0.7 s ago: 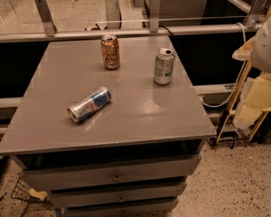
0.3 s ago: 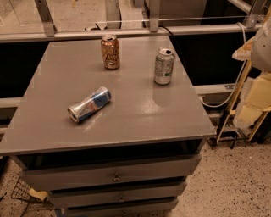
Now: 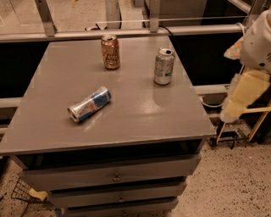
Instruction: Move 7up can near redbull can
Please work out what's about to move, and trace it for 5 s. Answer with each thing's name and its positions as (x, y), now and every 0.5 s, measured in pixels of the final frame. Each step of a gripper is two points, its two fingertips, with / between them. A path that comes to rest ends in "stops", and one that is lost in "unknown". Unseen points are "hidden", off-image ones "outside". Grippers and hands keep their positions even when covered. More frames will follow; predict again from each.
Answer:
robot gripper: (224, 119)/(225, 55) (191, 105)/(195, 50) (178, 100)/(182, 48) (180, 105)/(191, 55) (183, 102)/(203, 57) (180, 96)/(204, 51) (173, 90)/(198, 48) (165, 84)/(189, 47) (156, 78)/(180, 45) (152, 75)/(173, 46) (151, 69)/(165, 49)

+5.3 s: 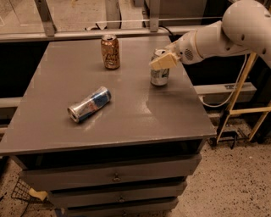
silver 7up can: (160, 67) (158, 65) (160, 66) (159, 71) (155, 72) (141, 79) (126, 89) (115, 97) (111, 99) (109, 98) (108, 98)
robot gripper: (151, 65)/(160, 51) (149, 65)/(155, 48) (153, 68)/(154, 47) (151, 73)/(151, 53) (147, 75)/(147, 54) (134, 83)/(133, 61) (120, 93)/(117, 71) (109, 100)/(105, 78) (105, 103)/(101, 80) (103, 102)/(100, 79) (109, 108)/(101, 73)

